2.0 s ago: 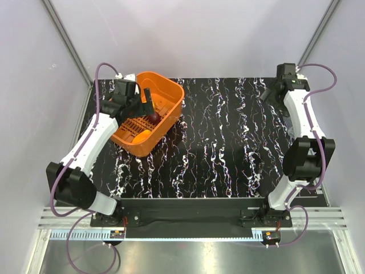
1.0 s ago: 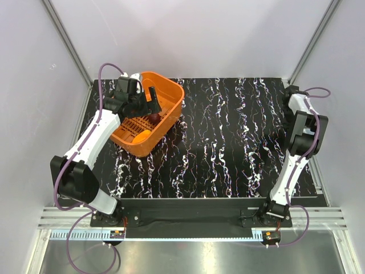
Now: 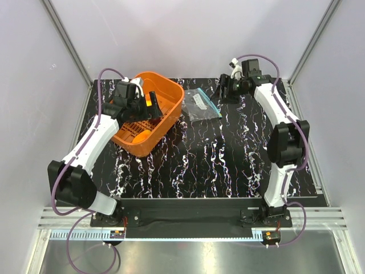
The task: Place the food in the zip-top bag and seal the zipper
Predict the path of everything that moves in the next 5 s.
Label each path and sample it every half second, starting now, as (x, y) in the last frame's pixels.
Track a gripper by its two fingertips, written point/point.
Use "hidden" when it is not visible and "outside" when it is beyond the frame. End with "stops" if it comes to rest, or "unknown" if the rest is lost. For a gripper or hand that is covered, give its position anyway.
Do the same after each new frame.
clear zip-top bag with blue zipper: (201, 105) (201, 105) (201, 105) (200, 107) (209, 117) (206, 126) (202, 130) (201, 132) (197, 137) (193, 139) (198, 131)
robot's left gripper: (144, 118)/(162, 114) (155, 111)/(173, 109) (179, 109)/(196, 108) (179, 111)/(196, 110) (189, 120)/(205, 120) (196, 125)/(210, 123) (199, 110)/(214, 104) (195, 122)/(210, 116) (202, 126)/(202, 126) (198, 131)/(198, 131) (199, 123)/(199, 123)
robot's right gripper: (211, 100)/(220, 103) (210, 105)/(217, 110) (210, 103)/(218, 107) (213, 118)/(213, 118) (220, 117)/(220, 117) (218, 127)/(218, 127) (213, 130)/(213, 130) (211, 131)/(211, 131) (209, 132)/(210, 132) (209, 123)/(214, 123) (207, 126)/(214, 128)

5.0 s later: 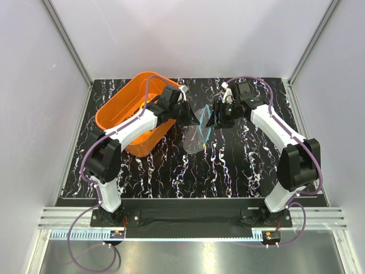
clear zip-top bag with blue zipper: (197, 131) (201, 130) (220, 123) (225, 122) (225, 123) (224, 123) (224, 124) (225, 123) (238, 128) (229, 133) (228, 127)
robot's left gripper: (199, 123)/(199, 123) (200, 122)/(200, 122) (198, 117)/(210, 116) (179, 105)/(194, 101) (213, 106)/(219, 107) (219, 113)/(222, 114) (222, 115)/(227, 115) (223, 116)/(228, 116) (225, 124)/(225, 124) (213, 130)/(213, 130) (208, 129)/(208, 129)
robot's right gripper: (207, 126)/(214, 127) (212, 130)/(212, 130) (227, 124)/(227, 124) (231, 123)/(231, 123) (230, 122)/(230, 122) (230, 122)/(230, 122) (229, 122)/(229, 122) (229, 122)/(229, 122) (230, 123)/(230, 123) (247, 134)/(247, 134) (248, 122)/(248, 122)

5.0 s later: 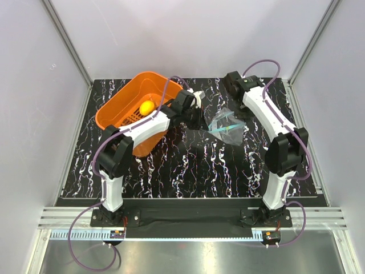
clear zip-top bag with blue zipper: (228, 127) (233, 123) (231, 122) (231, 121) (230, 120) (227, 120) (223, 119) (225, 122) (238, 124) (238, 128) (226, 138)
yellow lemon: (147, 108) (147, 108) (147, 108) (146, 109) (144, 110) (173, 107) (206, 102) (216, 106) (220, 116) (218, 124) (213, 129)
robot's left gripper: (208, 129)/(208, 129) (199, 116)/(212, 114) (142, 99)/(159, 93) (135, 107)/(152, 103) (139, 110)/(150, 108) (151, 84)/(163, 81) (203, 101)/(210, 97) (215, 103)/(220, 95) (217, 119)/(225, 112) (215, 123)/(225, 120) (204, 134)/(214, 130)
robot's right gripper: (248, 122)/(248, 122) (240, 118)/(240, 118) (237, 116)/(237, 116) (236, 114)/(236, 114) (236, 115)/(236, 115) (233, 115)/(233, 115) (230, 116)/(230, 116) (231, 117)/(231, 117) (231, 118)/(231, 118) (227, 120)/(227, 120) (211, 133)/(211, 133)

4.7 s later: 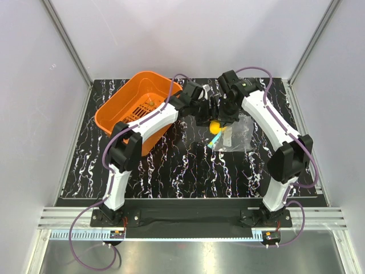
clear zip-top bag with blue zipper: (232, 133) (222, 143) (214, 149) (215, 147) (223, 151) (230, 155) stops
yellow lemon: (217, 127) (210, 132) (205, 135) (204, 136) (205, 138) (206, 141) (208, 146) (207, 146) (208, 146) (212, 146) (216, 146)
robot's left gripper: (213, 126)/(224, 122) (202, 138)/(211, 132) (201, 136)/(211, 129) (200, 136)/(211, 131) (200, 141)/(211, 136) (201, 141)/(212, 137) (205, 147)/(215, 143) (200, 147)/(210, 143) (202, 146)/(213, 143) (207, 147)/(217, 144) (211, 148)/(220, 144)
robot's right gripper: (221, 126)/(221, 126) (207, 139)/(207, 139) (207, 139)/(207, 139) (208, 136)/(208, 136) (209, 140)/(210, 140) (208, 141)/(220, 143) (233, 127)/(249, 134) (240, 150)/(256, 158) (240, 154)/(254, 162) (240, 156)/(248, 161) (239, 154)/(248, 159)

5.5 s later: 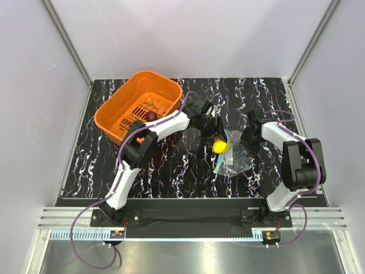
clear zip-top bag with blue zipper: (233, 153) (232, 153) (232, 153) (232, 152) (231, 151) (230, 148) (229, 146) (230, 146) (231, 146) (230, 144) (226, 140)
yellow lemon: (221, 146) (223, 147) (223, 148) (223, 147) (225, 142) (226, 138) (227, 136) (226, 137) (227, 137) (226, 136) (225, 135)
robot's left gripper: (217, 146)/(227, 142) (218, 148)/(228, 144) (218, 149)/(228, 145) (216, 149)/(229, 143) (220, 143)/(225, 140) (220, 141)/(225, 140) (219, 149)/(222, 148) (219, 149)/(222, 148) (219, 148)/(222, 148) (224, 144)/(226, 143) (224, 139)/(225, 139)
robot's right gripper: (238, 151)/(246, 156) (234, 149)/(242, 153) (234, 149)/(241, 153) (233, 146)/(241, 150) (233, 145)/(241, 149) (233, 145)/(240, 149) (233, 142)/(242, 147) (230, 127)/(239, 130) (229, 133)/(234, 134) (228, 131)/(228, 131) (222, 122)/(222, 122)

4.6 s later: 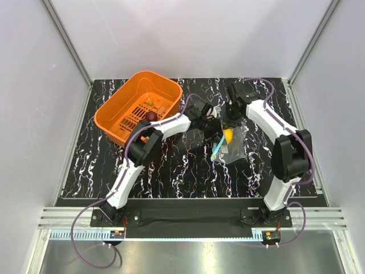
clear zip-top bag with blue zipper: (230, 143) (225, 139) (216, 132) (211, 130) (212, 131) (213, 132) (211, 131) (208, 129) (208, 125) (208, 123) (206, 122)
yellow lemon: (226, 135) (225, 135) (217, 135) (211, 136) (212, 138) (214, 139) (212, 139) (209, 136) (209, 132) (209, 129) (207, 129)
dark red fruit: (151, 117) hidden (151, 117) (151, 117) (151, 117) (151, 116) (160, 102) (193, 99) (206, 112) (206, 123) (207, 133)
robot's left gripper: (225, 143)/(226, 143) (219, 132)/(222, 131) (182, 106)/(196, 101) (125, 104)/(144, 99) (136, 119)/(154, 114) (148, 119)/(155, 117) (152, 99)/(161, 96) (196, 101)/(203, 102) (203, 113)/(209, 113) (201, 120)/(213, 121) (174, 107)/(191, 107)
robot's right gripper: (224, 128)/(224, 128) (223, 123)/(223, 123) (219, 118)/(219, 118) (217, 117)/(217, 117) (217, 118)/(217, 118) (217, 118)/(217, 118) (216, 118)/(216, 118) (214, 112)/(214, 112) (214, 111)/(214, 111) stops

